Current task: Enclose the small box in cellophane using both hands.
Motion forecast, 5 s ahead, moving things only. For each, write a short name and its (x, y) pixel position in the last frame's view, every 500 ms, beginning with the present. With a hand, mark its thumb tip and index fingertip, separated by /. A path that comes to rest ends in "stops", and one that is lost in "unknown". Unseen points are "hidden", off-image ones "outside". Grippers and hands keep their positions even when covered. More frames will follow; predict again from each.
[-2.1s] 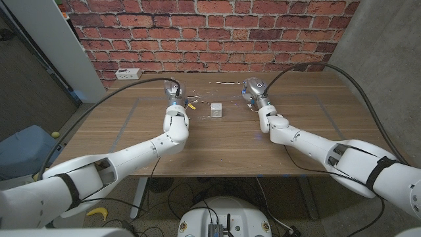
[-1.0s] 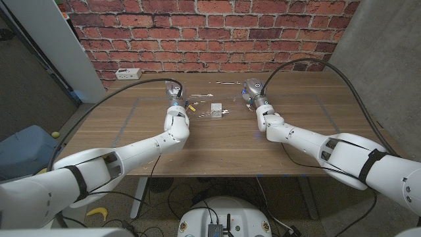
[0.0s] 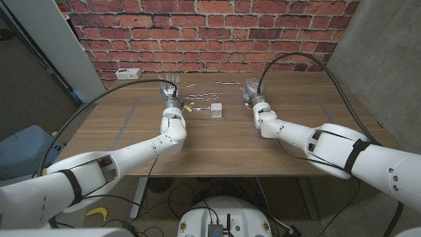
left hand: (182, 90)/(178, 76) (184, 94)/(181, 85) (186, 99)/(185, 93) (188, 105)/(188, 98) (189, 105)/(190, 99) (190, 105)/(190, 96) (193, 107)/(194, 96) stops
right hand: (243, 95)/(245, 86) (243, 95)/(243, 86) (242, 94)/(243, 85) (244, 93)/(246, 80) (248, 91)/(249, 79) (248, 93)/(250, 82) (249, 97)/(250, 87) (248, 103)/(248, 92) (244, 111)/(244, 99) (243, 114)/(243, 104) (243, 117)/(243, 108)

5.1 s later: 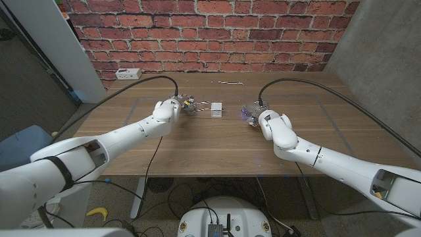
small white box: (216, 110) (217, 110) (217, 110) (217, 110) (217, 109) (216, 108) (214, 108) (212, 109) (209, 110) stops
clear cellophane sheet: (216, 99) (216, 100) (216, 100) (214, 100) (211, 99) (207, 98) (204, 98) (201, 98) (198, 99) (195, 100) (193, 101)
right hand: (243, 117)/(243, 109) (243, 116)/(243, 110) (242, 112)/(243, 108) (237, 101)/(236, 97) (231, 93)/(230, 89) (222, 89)/(220, 84) (211, 90)/(209, 85) (202, 92)/(200, 87) (195, 93)/(193, 89) (191, 96)/(188, 91) (189, 98)/(187, 93)

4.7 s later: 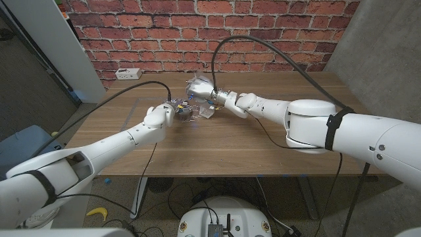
small white box: (207, 111) (206, 111) (205, 112) (203, 112) (201, 113) (198, 115) stops
clear cellophane sheet: (194, 101) (193, 101) (192, 102) (190, 104) (189, 106) stops
left hand: (197, 110)/(193, 104) (191, 109)/(185, 101) (183, 107)/(175, 100) (176, 101)/(168, 97) (170, 92)/(164, 91) (167, 86)/(159, 83) (165, 83)/(163, 80) (170, 78)/(172, 76) (178, 74)/(180, 71) (184, 77)/(187, 72) (183, 84)/(187, 79)
right hand: (189, 97)/(187, 92) (188, 99)/(186, 93) (186, 101)/(185, 96) (184, 105)/(182, 100) (180, 110)/(177, 106) (178, 114)/(175, 111) (177, 117)/(174, 114) (177, 117)/(174, 116) (177, 118)/(174, 115) (176, 117)/(173, 114) (176, 117)/(172, 111)

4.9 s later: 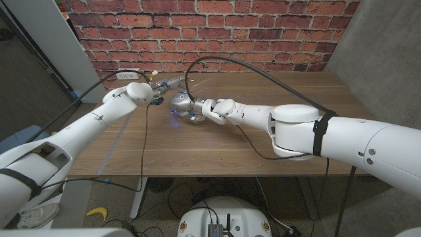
small white box: (197, 116) (199, 115) (199, 115) (202, 115) (204, 116) stops
clear cellophane sheet: (187, 108) (188, 108) (189, 108) (191, 108) (193, 108) stops
left hand: (184, 83)/(186, 78) (182, 86)/(190, 81) (183, 87)/(191, 82) (183, 89)/(191, 83) (183, 90)/(191, 84) (184, 91)/(192, 85) (186, 90)/(195, 84) (187, 88)/(195, 83) (185, 87)/(193, 82) (187, 89)/(196, 84) (190, 92)/(199, 86)
right hand: (176, 116)/(172, 112) (175, 120)/(169, 109) (172, 119)/(170, 106) (175, 114)/(175, 102) (180, 110)/(181, 99) (185, 104)/(186, 96) (191, 95)/(187, 95) (186, 103)/(186, 97) (188, 110)/(187, 103) (189, 113)/(188, 104) (188, 116)/(189, 103)

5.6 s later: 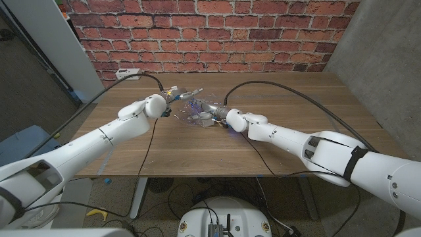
left hand: (193, 95)/(203, 89) (193, 97)/(202, 92) (193, 100)/(202, 94) (193, 101)/(202, 96) (193, 101)/(202, 97) (194, 101)/(202, 97) (195, 101)/(204, 97) (194, 102)/(203, 96) (189, 98)/(197, 90) (183, 88)/(190, 78) (178, 85)/(182, 73)
right hand: (188, 118)/(191, 103) (188, 118)/(192, 102) (189, 117)/(194, 101) (192, 113)/(196, 98) (198, 105)/(199, 92) (207, 99)/(205, 87) (214, 92)/(214, 80) (219, 82)/(222, 73) (226, 74)/(229, 68) (232, 70)/(235, 65) (241, 72)/(240, 63)

